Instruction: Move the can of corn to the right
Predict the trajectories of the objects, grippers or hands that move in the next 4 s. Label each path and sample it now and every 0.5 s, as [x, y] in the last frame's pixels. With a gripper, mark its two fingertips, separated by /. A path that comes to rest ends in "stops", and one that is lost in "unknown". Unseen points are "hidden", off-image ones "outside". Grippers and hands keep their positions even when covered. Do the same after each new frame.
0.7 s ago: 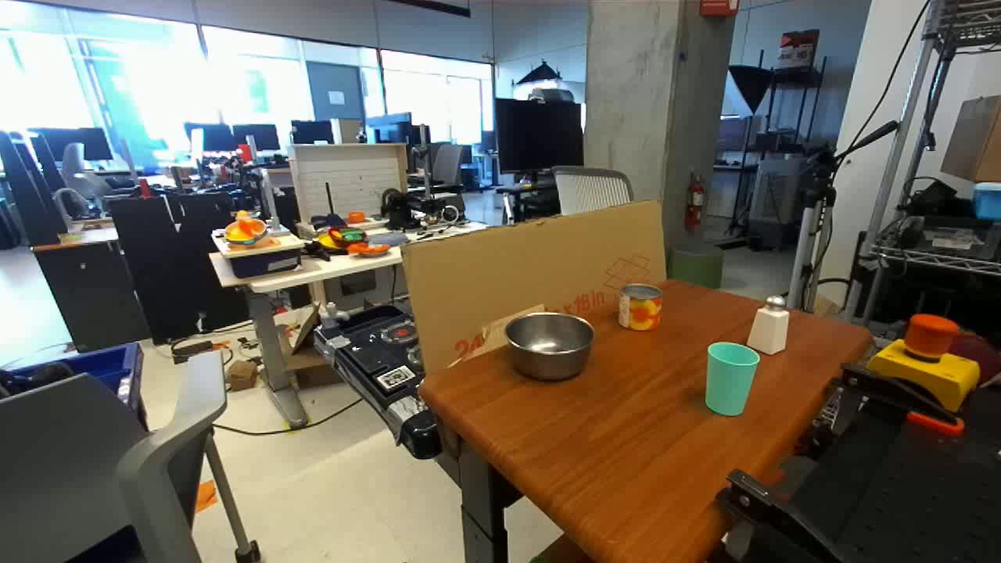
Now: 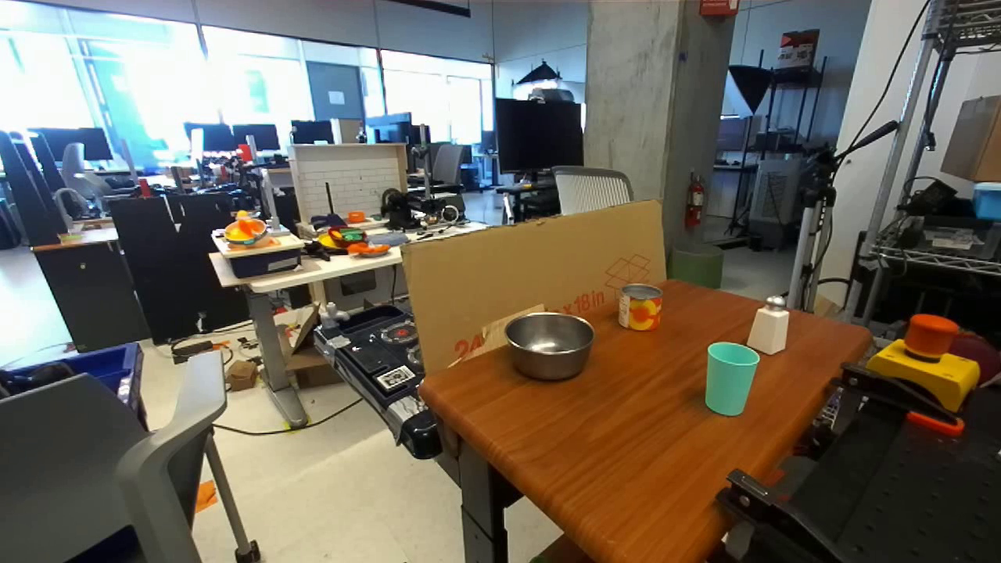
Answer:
yellow and orange can: [640, 306] [640, 306] [640, 306] [640, 306] [640, 306] [640, 306] [656, 303] [697, 293] [721, 288]
robot gripper: outside outside outside [617, 168]/[677, 177] [571, 238]/[627, 239] [568, 286]/[620, 282] [595, 304]/[644, 298] [642, 298]/[690, 288] [671, 294]/[718, 281]

